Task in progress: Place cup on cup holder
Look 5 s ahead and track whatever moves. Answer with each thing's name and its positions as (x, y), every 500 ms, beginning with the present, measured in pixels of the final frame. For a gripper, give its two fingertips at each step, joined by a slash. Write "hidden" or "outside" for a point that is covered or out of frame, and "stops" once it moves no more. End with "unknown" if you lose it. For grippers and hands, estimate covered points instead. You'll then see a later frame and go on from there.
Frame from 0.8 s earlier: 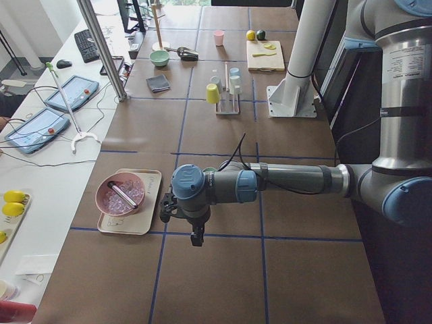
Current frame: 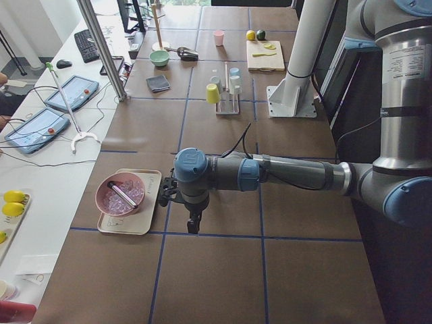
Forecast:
left gripper: (193, 234)/(195, 226) (183, 207)/(191, 192) (177, 184)/(190, 164) (183, 168)/(196, 149) (186, 164)/(197, 147) (186, 168)/(196, 152) (187, 173)/(196, 157) (191, 177)/(199, 161) (196, 182)/(202, 165) (201, 187)/(205, 169) (205, 188)/(208, 172)
right gripper: outside outside outside outside outside outside (199, 29)/(201, 23) (203, 31)/(205, 25) (208, 34)/(209, 28) (212, 37)/(213, 31) (214, 39)/(216, 33)

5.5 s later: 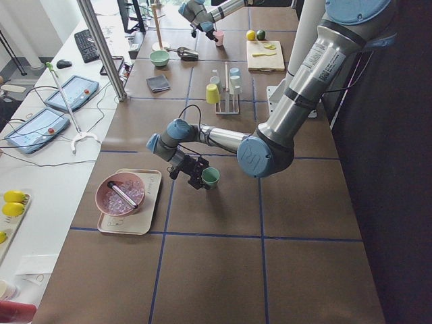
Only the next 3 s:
green cup: (210, 178) (211, 177) (212, 176) (207, 155) (201, 133) (196, 114) (190, 102)
pink cup: (219, 38) (219, 37) (220, 37) (214, 30) (209, 24) (203, 19) (196, 20)
left gripper: (208, 188)/(211, 174) (210, 187)/(212, 173) (212, 186)/(214, 171) (204, 164)/(209, 150) (196, 143)/(205, 128) (189, 122)/(200, 109) (185, 107)/(195, 98)
right gripper: (217, 41)/(218, 34) (218, 42)/(219, 35) (220, 42)/(221, 35) (214, 36)/(214, 28) (209, 29)/(208, 22) (203, 24)/(202, 17) (198, 24)/(195, 19)

